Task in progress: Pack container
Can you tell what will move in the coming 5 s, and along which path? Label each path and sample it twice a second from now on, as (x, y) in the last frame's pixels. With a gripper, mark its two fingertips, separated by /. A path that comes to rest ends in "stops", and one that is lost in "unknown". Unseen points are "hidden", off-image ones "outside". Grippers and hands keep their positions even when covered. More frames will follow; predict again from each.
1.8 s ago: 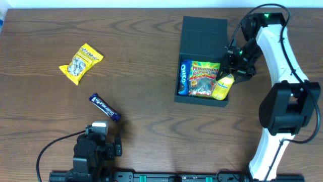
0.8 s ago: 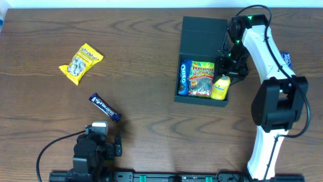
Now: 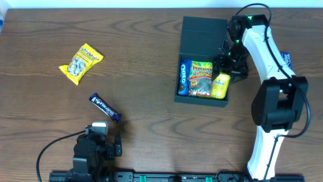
right gripper: (213, 77)/(233, 82) (213, 76)/(234, 80) (228, 68)/(261, 69) (252, 62)/(289, 62) (289, 60)/(317, 62) (285, 63)/(312, 64) (280, 57)/(307, 59) (275, 59)/(301, 60) (272, 60)/(297, 61) (278, 60)/(289, 62) (276, 60)/(287, 62)

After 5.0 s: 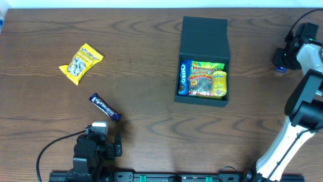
small blue gum pack: (281, 63) (261, 54) (236, 50) (203, 60) (205, 70) (209, 71) (208, 72) (206, 75) (207, 78) (207, 80) (208, 87)
right gripper: (276, 60)/(287, 62) (255, 52)/(268, 54) (230, 48)/(243, 49) (197, 58)/(209, 59) (200, 69)/(212, 70) (204, 70)/(215, 71) (203, 71)/(214, 72) (202, 73)/(213, 74) (202, 76)/(213, 77) (202, 79)/(213, 79) (203, 85)/(215, 86)

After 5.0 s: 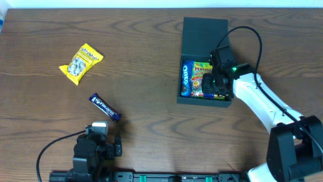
left gripper: (83, 133)/(118, 133) (83, 133)/(118, 133) (83, 133)/(118, 133) (83, 133)/(118, 133) (83, 133)/(118, 133) (83, 132)/(118, 132) (82, 131)/(117, 130) (93, 124)/(128, 130) (87, 112)/(127, 115) (77, 98)/(121, 98) (64, 82)/(106, 81)
right gripper: (203, 85)/(215, 86) (202, 86)/(215, 87) (200, 84)/(216, 85) (213, 90)/(233, 93) (240, 109)/(259, 115) (248, 119)/(265, 126) (248, 121)/(265, 128) stops

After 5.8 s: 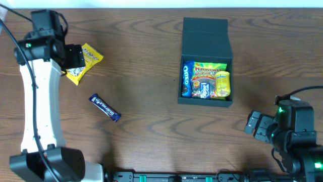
left gripper: (43, 57)/(81, 55) (56, 60)/(87, 63) (62, 61)/(90, 67) (63, 60)/(90, 66) (67, 60)/(91, 66) (68, 60)/(91, 65) (69, 60)/(90, 64) (72, 60)/(88, 63) (74, 60)/(88, 62) (76, 60)/(88, 60) (79, 58)/(90, 57)

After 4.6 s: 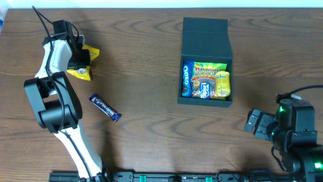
yellow snack bag: (83, 62) (86, 59) (102, 49) (145, 49) (182, 60) (199, 74) (200, 78) stops
left gripper: (77, 60)/(88, 60) (80, 57)/(91, 56) (95, 49)/(106, 47) (139, 49)/(150, 49) (177, 60)/(188, 63) (195, 73)/(205, 78) (197, 79)/(206, 83) (197, 79)/(206, 84) (192, 75)/(208, 81) (184, 68)/(211, 75) (175, 68)/(207, 80)

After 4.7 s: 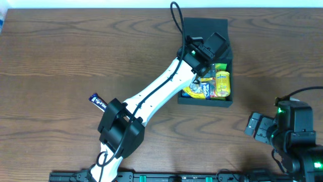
left gripper: (181, 65)/(212, 73) (172, 71)/(203, 84) (166, 72)/(199, 86) (125, 74)/(166, 88) (103, 88)/(140, 101) (92, 106)/(125, 112) (89, 120)/(117, 107) (92, 123)/(121, 103) (96, 121)/(122, 102) (99, 118)/(118, 103) (101, 114)/(114, 104)

